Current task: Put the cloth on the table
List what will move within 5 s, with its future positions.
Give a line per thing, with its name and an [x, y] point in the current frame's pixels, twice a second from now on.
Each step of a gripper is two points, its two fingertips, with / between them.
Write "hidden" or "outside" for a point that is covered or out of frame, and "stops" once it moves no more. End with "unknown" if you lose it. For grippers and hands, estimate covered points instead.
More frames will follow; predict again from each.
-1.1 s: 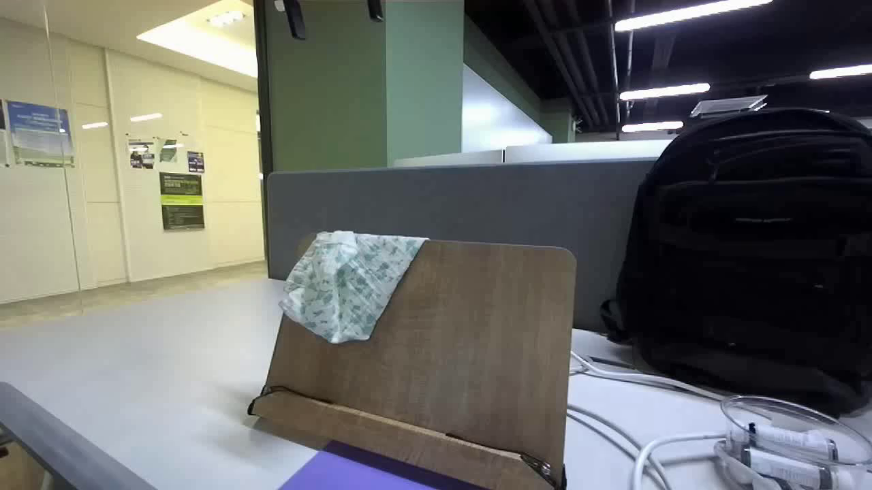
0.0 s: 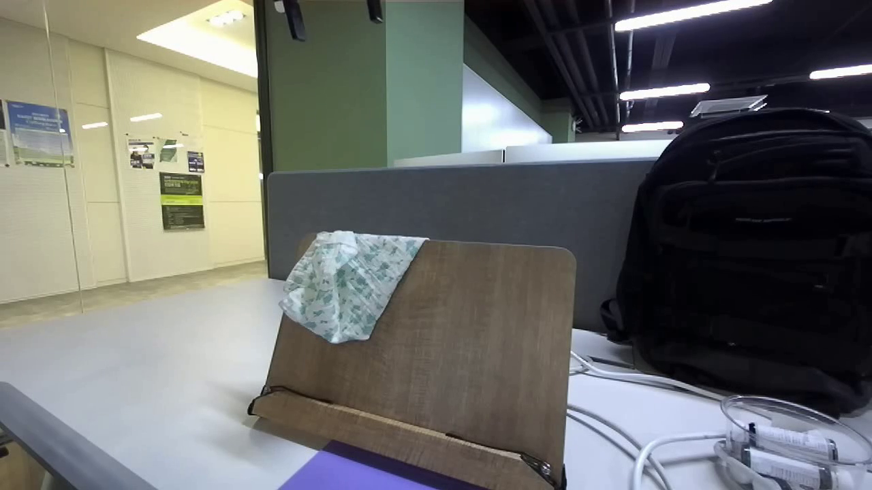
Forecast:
green floral patterned cloth: [346, 282] [346, 282] [346, 282] [346, 282] [342, 280] [332, 274] [323, 268] [287, 292] [243, 326] [198, 361] [201, 370]
black robot gripper: [298, 39]/[376, 20] [289, 109]/[366, 98] [282, 177]/[359, 172] [286, 223]/[361, 223] [293, 242]/[354, 243] [290, 238]/[327, 239] [287, 234]/[299, 234] [278, 248]/[283, 248] [267, 270]/[272, 269] [256, 291]/[261, 290] [264, 311]/[269, 309]

